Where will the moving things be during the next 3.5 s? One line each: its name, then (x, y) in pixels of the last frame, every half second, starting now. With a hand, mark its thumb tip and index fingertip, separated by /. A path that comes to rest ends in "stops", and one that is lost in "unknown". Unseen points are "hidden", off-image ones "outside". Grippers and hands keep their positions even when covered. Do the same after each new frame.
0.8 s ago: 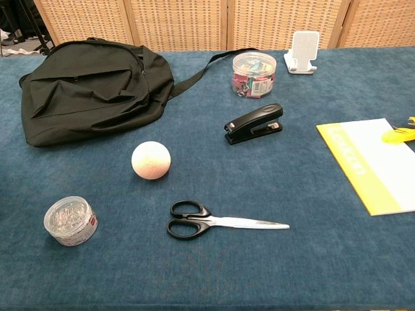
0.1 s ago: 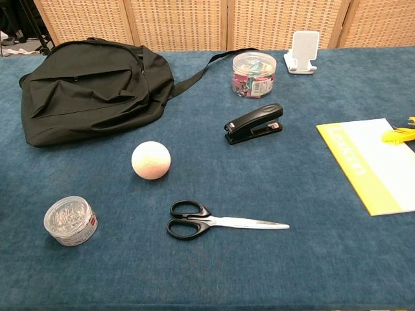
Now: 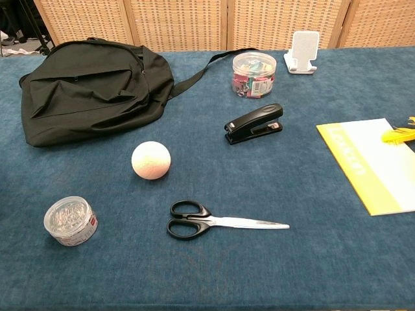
black stapler: (254, 124) (254, 124) (254, 125) (286, 103) (353, 111) (391, 141) (390, 151) (390, 151)
five-fingered robot hand: outside (278, 134)/(237, 92) (265, 134)/(242, 110) (288, 112)/(276, 96) (354, 120)/(342, 104) (394, 149)/(380, 134) (401, 141)/(386, 118) (414, 113)/(397, 76)

